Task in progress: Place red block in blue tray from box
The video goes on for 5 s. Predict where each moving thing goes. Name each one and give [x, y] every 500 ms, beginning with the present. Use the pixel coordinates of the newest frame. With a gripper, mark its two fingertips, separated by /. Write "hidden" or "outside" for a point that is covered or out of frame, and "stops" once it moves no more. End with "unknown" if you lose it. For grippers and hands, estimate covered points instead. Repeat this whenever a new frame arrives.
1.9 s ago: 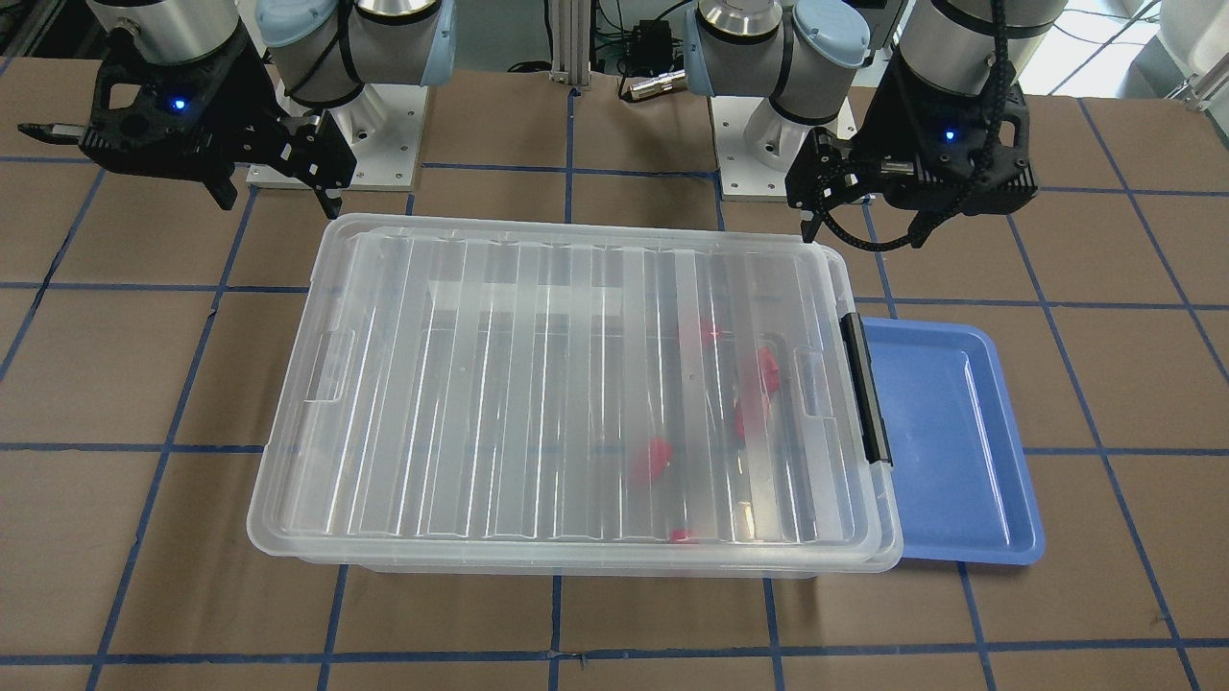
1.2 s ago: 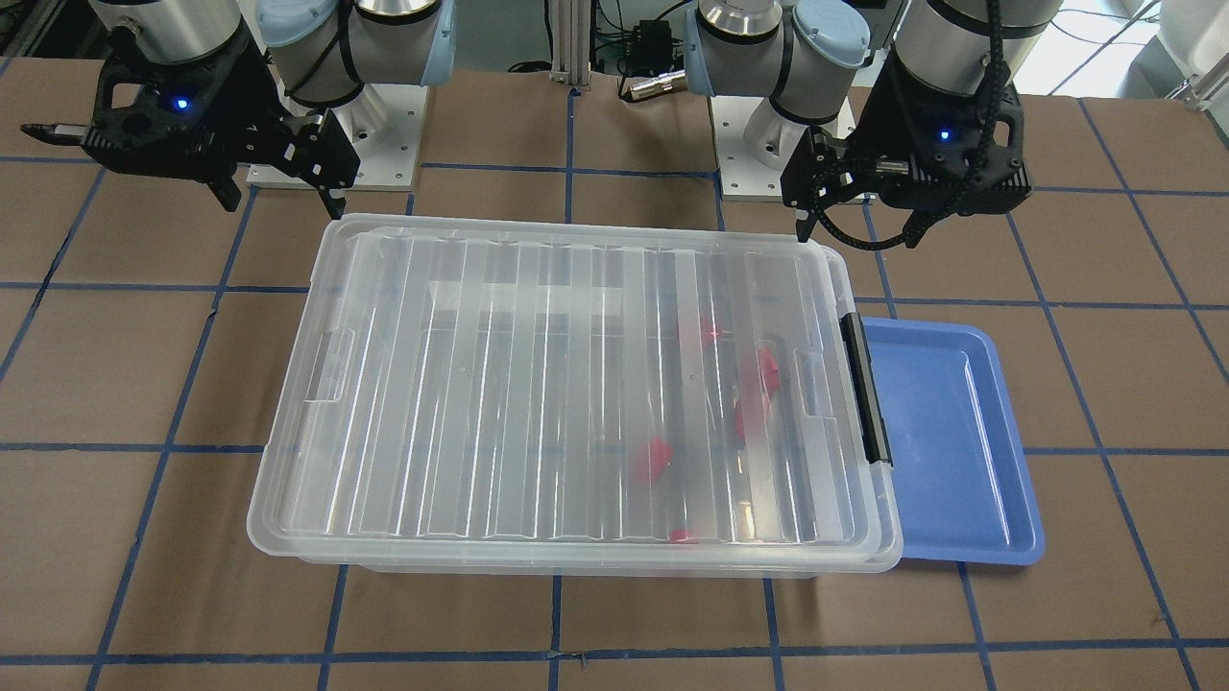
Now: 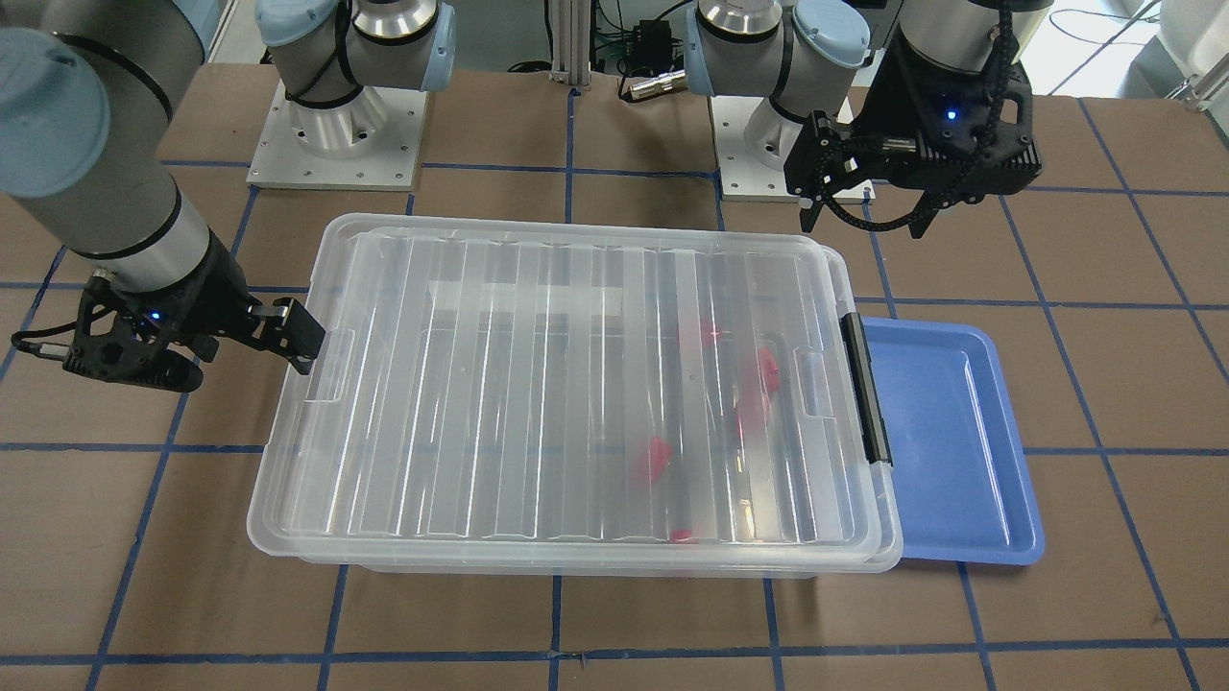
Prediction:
clear plastic box lid: [578, 388] [578, 388] [578, 388] [571, 388] [557, 388] [515, 387] [469, 386] [434, 386] [419, 385] [403, 384] [401, 384]
robot's left gripper: [908, 230]/[809, 225] [913, 222]/[812, 218] [915, 218]/[814, 213] [915, 220]/[814, 215] [916, 224]/[814, 219] [919, 220]/[817, 215] [910, 214]/[810, 209] [904, 218]/[806, 213] [897, 223]/[800, 218] [896, 223]/[798, 217] [883, 241]/[788, 234]
robot's right gripper: [305, 363]/[217, 351] [300, 386]/[215, 373] [300, 395]/[217, 382] [299, 398]/[217, 386] [292, 407]/[208, 397] [244, 412]/[158, 403] [186, 411]/[97, 405] [143, 406]/[53, 403] [127, 406]/[34, 403] [115, 407]/[20, 405] [110, 404]/[14, 401]

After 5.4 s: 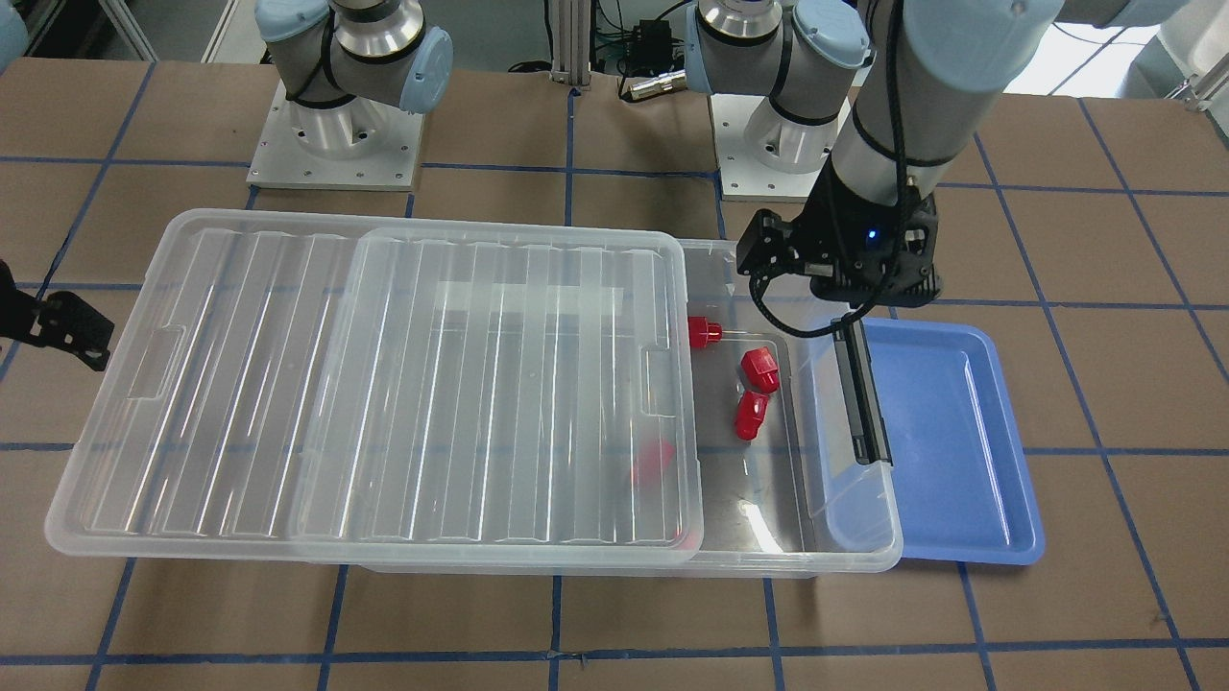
robot's left gripper: [846, 302]/[758, 295] [800, 355]/[725, 354] [781, 374]/[711, 374] [775, 380]/[706, 379] [770, 383]/[703, 383] [768, 389]/[702, 388] [771, 390]/[706, 389] [768, 394]/[705, 391] [771, 398]/[709, 395] [774, 400]/[713, 396] [769, 410]/[712, 406]
robot's right gripper: [99, 358]/outside [105, 234]/outside [121, 216]/[18, 204] [151, 208]/[48, 199] stops

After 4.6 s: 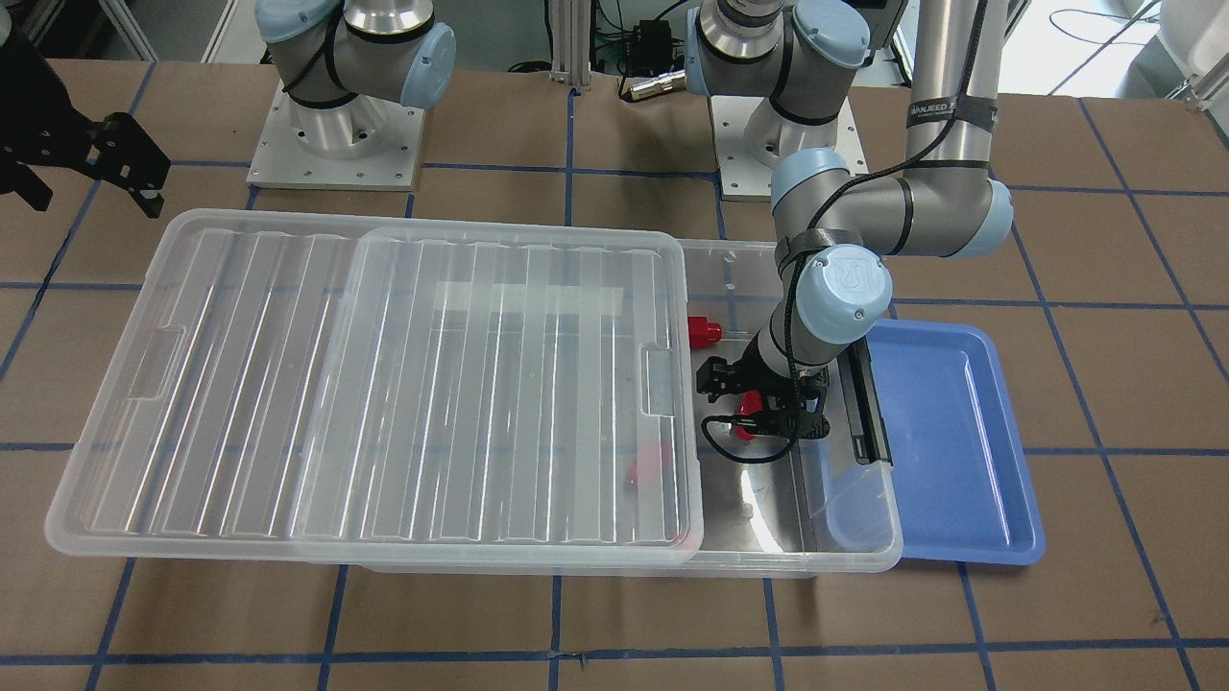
red block: [749, 415] [749, 415] [750, 414] [765, 401] [785, 391] [838, 404] [891, 417] [938, 428] [931, 429] stops
robot's left gripper: [774, 401]/[712, 397] [768, 411]/[712, 407] [754, 414]/[725, 412] [761, 414]/[736, 412] [788, 379]/[760, 377] [918, 365]/[889, 364] [970, 413]/[947, 409] [937, 424]/[914, 420] [978, 419]/[918, 408] [1028, 378]/[948, 368] [916, 320]/[822, 315]
robot's right gripper: [153, 210]/[49, 202] [153, 210]/[49, 202] [153, 211]/[49, 203] [153, 210]/[49, 202] [154, 209]/[50, 201] [146, 214]/[42, 206] [77, 238]/outside [31, 303]/outside [67, 323]/outside [98, 329]/[12, 330] [117, 338]/[30, 340]

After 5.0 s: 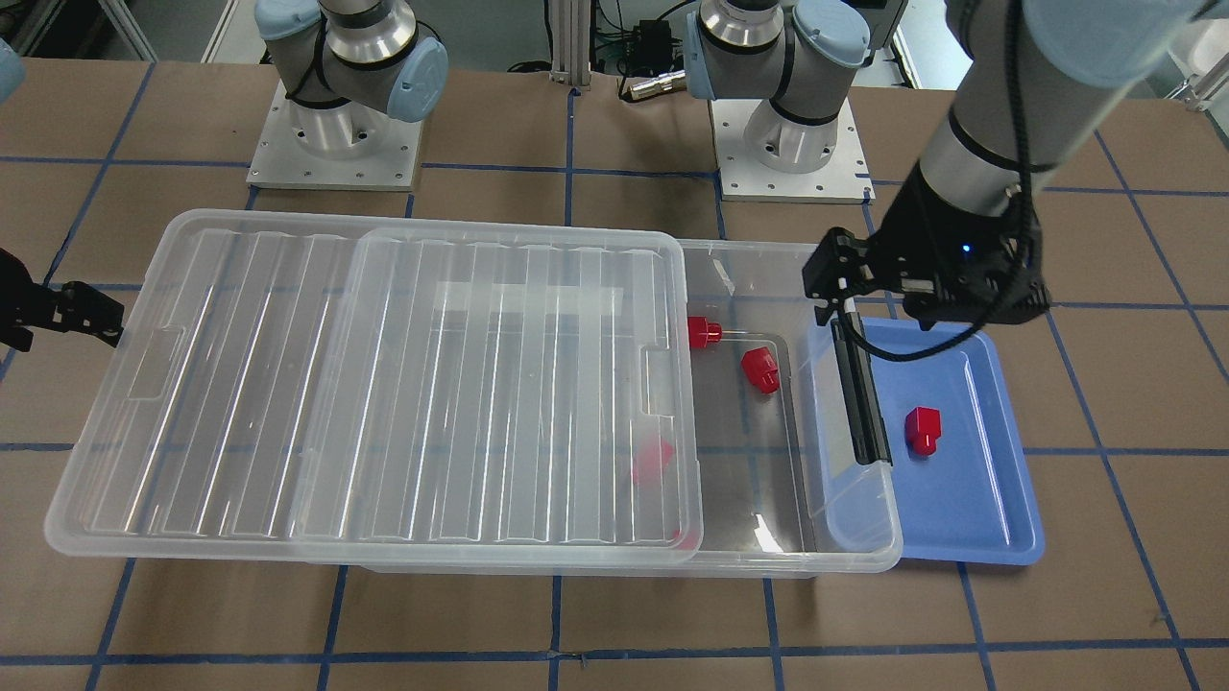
clear plastic box lid: [401, 384] [436, 385] [471, 386] [502, 386] [532, 387] [563, 388] stops
robot's left gripper: [922, 324]/[829, 320] [906, 262]/[806, 258] [914, 254]/[816, 251] [912, 262]/[816, 258] [896, 268]/[802, 259] [898, 270]/[804, 259] [905, 266]/[809, 256] [904, 262]/[809, 252] [904, 265]/[808, 255] [892, 259]/[798, 248] [889, 261]/[796, 248]
robot's right gripper: [115, 337]/[29, 340] [134, 342]/[48, 343] [187, 350]/[101, 349] [246, 355]/[161, 351] [278, 355]/[193, 351] [286, 355]/[202, 352] [281, 357]/[196, 354] [247, 293]/[152, 286] [303, 230]/[209, 218] [320, 225]/[227, 215] [327, 223]/[236, 214]

